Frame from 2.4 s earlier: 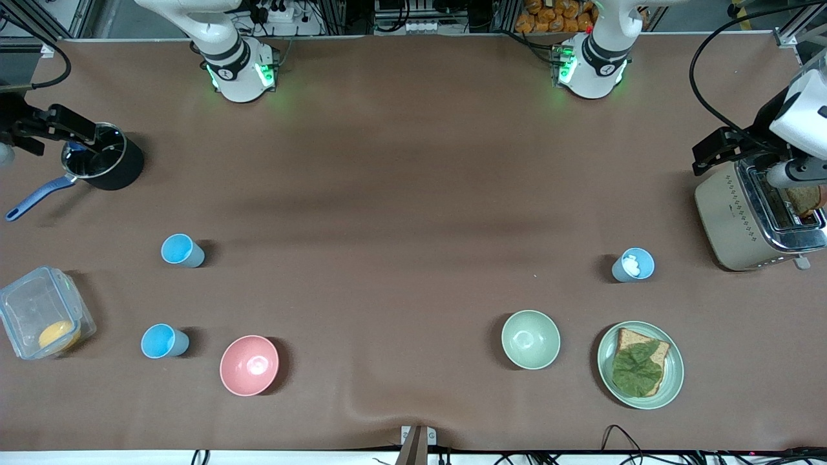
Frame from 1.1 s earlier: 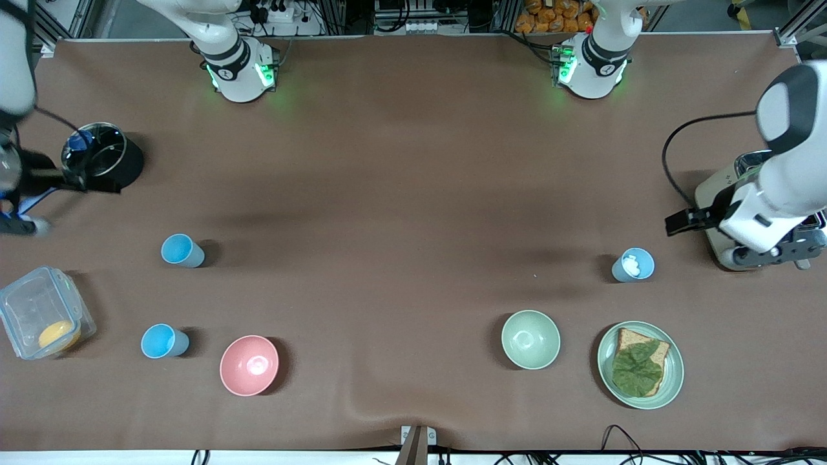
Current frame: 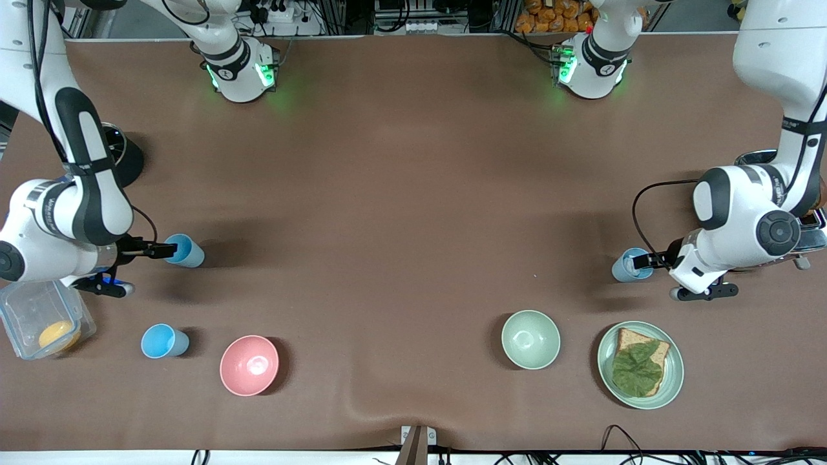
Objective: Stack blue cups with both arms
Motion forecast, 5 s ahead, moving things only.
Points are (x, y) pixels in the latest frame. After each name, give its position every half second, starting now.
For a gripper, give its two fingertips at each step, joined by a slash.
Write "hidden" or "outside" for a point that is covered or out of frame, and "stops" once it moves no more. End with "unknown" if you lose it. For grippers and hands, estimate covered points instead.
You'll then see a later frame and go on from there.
blue plastic cup: (182, 251) (182, 251) (182, 251) (171, 240) (181, 221) (231, 213) (274, 213) (303, 209) (322, 204) (348, 191) (377, 182)
pale blue cup with white contents: (633, 265) (628, 266) (623, 268) (575, 256) (504, 230) (443, 204) (409, 189) stops
robot's left gripper: (637, 266)/(671, 262) (637, 265)/(654, 264) (642, 271)/(643, 271) (594, 258)/(596, 258) (517, 232)/(518, 232) (452, 197)/(454, 197) (418, 184)/(420, 184) (413, 185)/(415, 185) (403, 189)/(429, 186) (454, 196)/(492, 187) (560, 211)/(604, 197)
robot's right gripper: (141, 241)/(173, 248) (153, 244)/(180, 250) (172, 249)/(175, 250) (163, 243)/(165, 243) (158, 217)/(160, 217) (234, 210)/(236, 211) (265, 207)/(267, 208) (296, 204)/(298, 205) (311, 198)/(313, 199) (340, 184)/(341, 185) (371, 177)/(373, 178)

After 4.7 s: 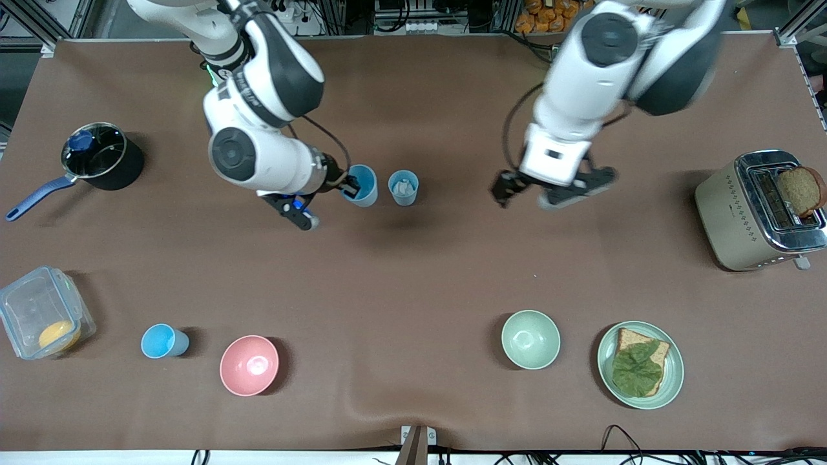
blue plastic cup: (360, 185) (392, 180) (401, 178) stops
robot's left gripper: (504, 205)/(543, 190) (595, 205)/(641, 193) (627, 185)/(678, 173) (667, 186)/(721, 178) (675, 182)/(728, 174) (683, 171)/(739, 166) (691, 166)/(748, 160) (700, 163)/(757, 159) (698, 163)/(756, 159) (694, 162)/(751, 158) (692, 157)/(749, 155)
robot's right gripper: (353, 179)/(354, 180) (383, 174)/(385, 176) (391, 173)/(393, 175) (395, 173)/(397, 174) (390, 170)/(399, 176) (365, 165)/(394, 185) (258, 203)/(294, 216) (135, 204)/(177, 205) (64, 162)/(111, 161) (55, 143)/(105, 144) (49, 143)/(100, 144)

